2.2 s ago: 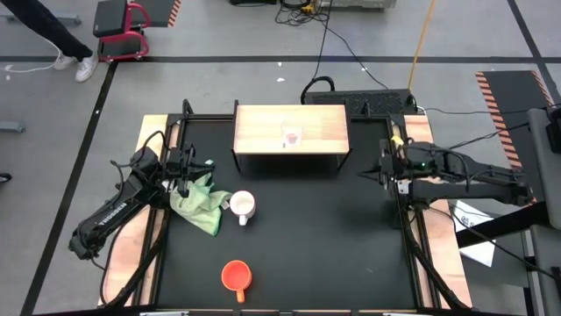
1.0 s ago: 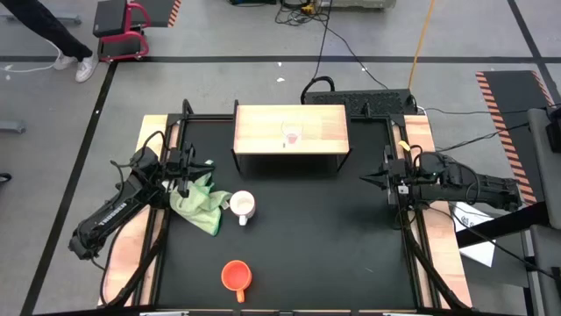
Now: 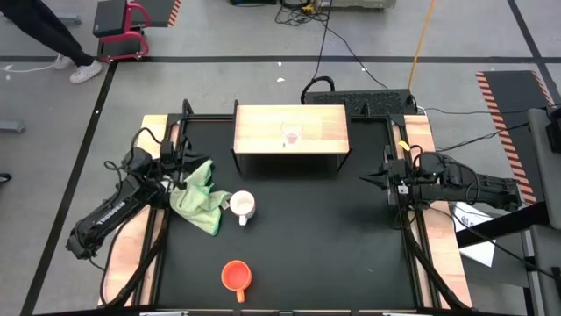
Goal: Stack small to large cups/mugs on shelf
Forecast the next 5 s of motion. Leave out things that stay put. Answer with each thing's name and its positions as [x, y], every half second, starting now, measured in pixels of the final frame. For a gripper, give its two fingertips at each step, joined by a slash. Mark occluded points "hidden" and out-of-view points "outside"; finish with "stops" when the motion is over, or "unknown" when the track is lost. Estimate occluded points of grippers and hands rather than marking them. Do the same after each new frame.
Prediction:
left gripper: [210, 158]/[210, 155] [217, 151]/[217, 149] [224, 145]/[224, 143] [231, 138]/[231, 136] [243, 135]/[243, 133] [255, 132]/[255, 130] [265, 130]/[265, 129] [265, 134]/[265, 132] [267, 130]/[268, 128] [284, 127]/[285, 126] [295, 118]/[296, 117]

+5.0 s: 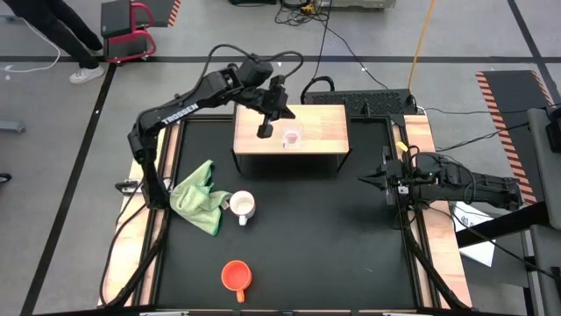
left gripper: [295, 118]/[296, 117] [289, 122]/[292, 118] [286, 129]/[290, 121] [283, 136]/[288, 124] [283, 141]/[289, 128] [284, 141]/[290, 128] [283, 141]/[290, 128] [282, 141]/[289, 128] [283, 138]/[289, 129] [285, 136]/[288, 131] [282, 134]/[283, 131]

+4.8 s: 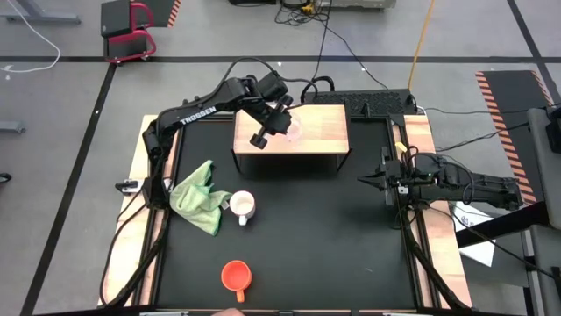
clear plastic cup: [291, 129] [280, 126] [267, 124] [260, 122] [257, 122] [252, 120] [249, 122] [250, 129] [248, 132] stops
left gripper: [286, 134]/[288, 132] [275, 132]/[277, 130] [262, 130]/[265, 127] [255, 129]/[258, 126] [252, 128]/[255, 126] [248, 126]/[250, 124] [243, 130]/[244, 128] [245, 136]/[247, 134] [243, 139]/[245, 136] stops

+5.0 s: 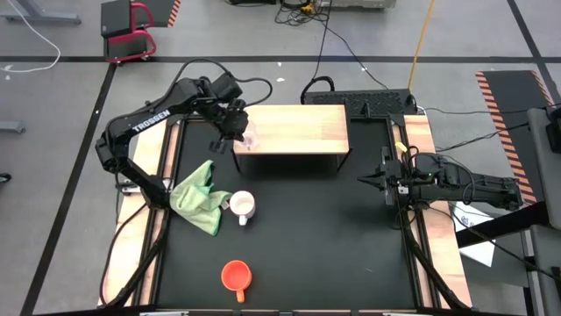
left gripper: [243, 141]/[245, 139] [242, 142]/[244, 139] [242, 143]/[244, 140] [242, 143]/[244, 140] [242, 143]/[244, 140] [242, 142]/[244, 139] [243, 140]/[245, 137] [244, 140]/[247, 132] [244, 140]/[247, 130] [244, 137]/[248, 126] [239, 139]/[243, 128]

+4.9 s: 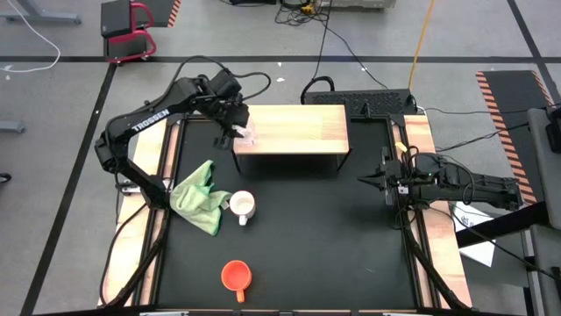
left gripper: [244, 138]/[248, 126] [227, 143]/[230, 136] [213, 150]/[215, 148] [212, 165]/[213, 162] [211, 180]/[212, 177] [214, 200]/[215, 197] [216, 218]/[218, 216] [216, 230]/[218, 227] [218, 244]/[225, 239] [219, 256]/[232, 247] [220, 267]/[236, 256]

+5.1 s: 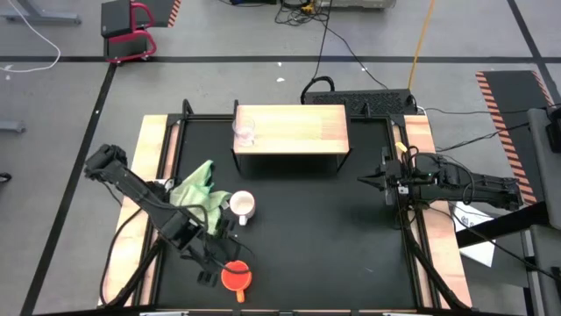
orange mug: [237, 277] [237, 277] [237, 277] [237, 277] [237, 277] [237, 278] [237, 279] [236, 280] [234, 279] [235, 269] [233, 262]
left gripper: [221, 270]/[237, 259] [224, 275]/[239, 263] [225, 276]/[240, 265] [227, 279]/[242, 268] [226, 280]/[241, 268] [228, 280]/[241, 269] [229, 281]/[240, 272] [231, 280]/[239, 274] [233, 277]/[236, 274] [228, 264]/[231, 261] [224, 254]/[228, 250]

